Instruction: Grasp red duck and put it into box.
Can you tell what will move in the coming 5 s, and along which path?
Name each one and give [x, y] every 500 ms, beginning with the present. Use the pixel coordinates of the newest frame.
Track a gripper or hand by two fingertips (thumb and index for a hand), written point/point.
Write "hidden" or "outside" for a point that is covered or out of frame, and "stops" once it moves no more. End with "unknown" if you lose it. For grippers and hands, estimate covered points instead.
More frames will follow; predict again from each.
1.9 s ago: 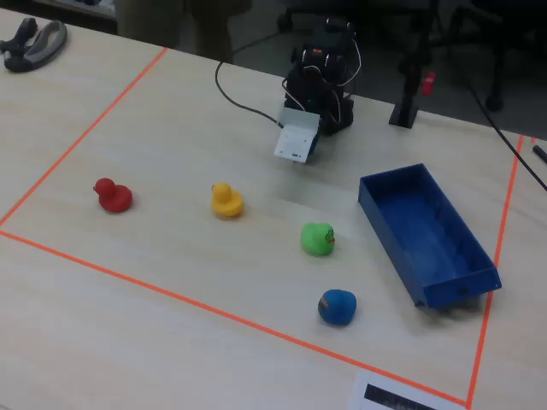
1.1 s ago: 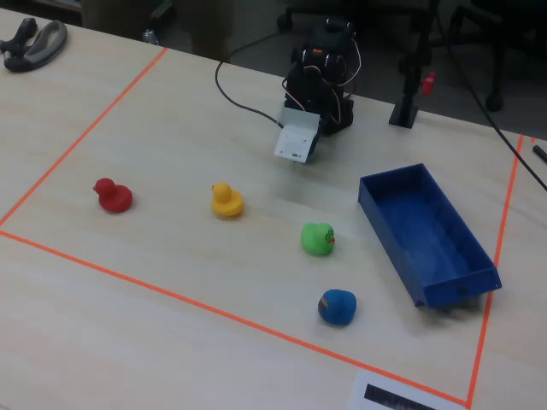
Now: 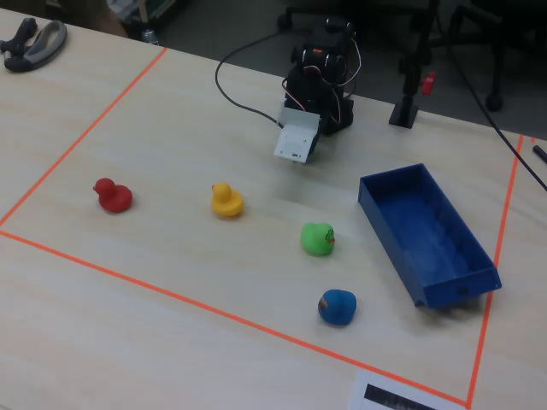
human hand: outside outside outside outside outside outside outside outside [519, 187]/[526, 198] [522, 213]/[532, 225] [520, 223]/[529, 235]
gripper: [297, 162]/[297, 162] [297, 162]/[297, 162] [297, 162]/[297, 162] [260, 130]/[266, 132] [159, 96]/[173, 114] [108, 76]/[114, 96] [84, 90]/[88, 111] [63, 116]/[65, 137] [69, 142]/[71, 164] [79, 158]/[81, 181] [85, 171]/[87, 193]

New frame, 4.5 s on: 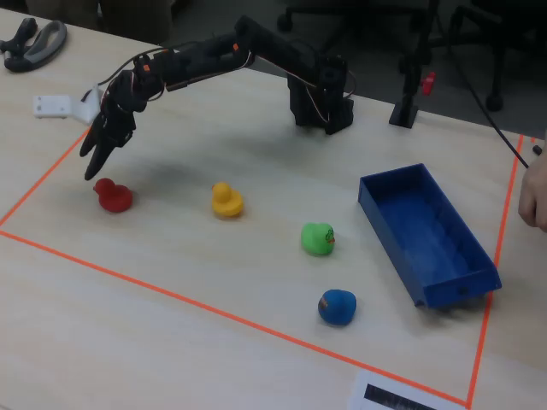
red duck: [114, 196] [114, 196] [114, 196] [114, 191] [112, 172] [194, 120] [308, 119] [398, 153] [417, 183] [412, 202] [408, 216]
human hand: [522, 213]/[532, 225] [520, 223]/[529, 235] [518, 233]/[527, 245] [521, 242]/[530, 254] outside outside outside outside outside outside outside
gripper: [79, 158]/[81, 181] [85, 171]/[87, 193] [94, 180]/[95, 202] [102, 188]/[103, 195] [107, 181]/[107, 184] [157, 119]/[157, 121] [300, 127]/[303, 128] [399, 158]/[406, 159] [409, 199]/[415, 201] [401, 197]/[429, 204] [305, 156]/[305, 157]

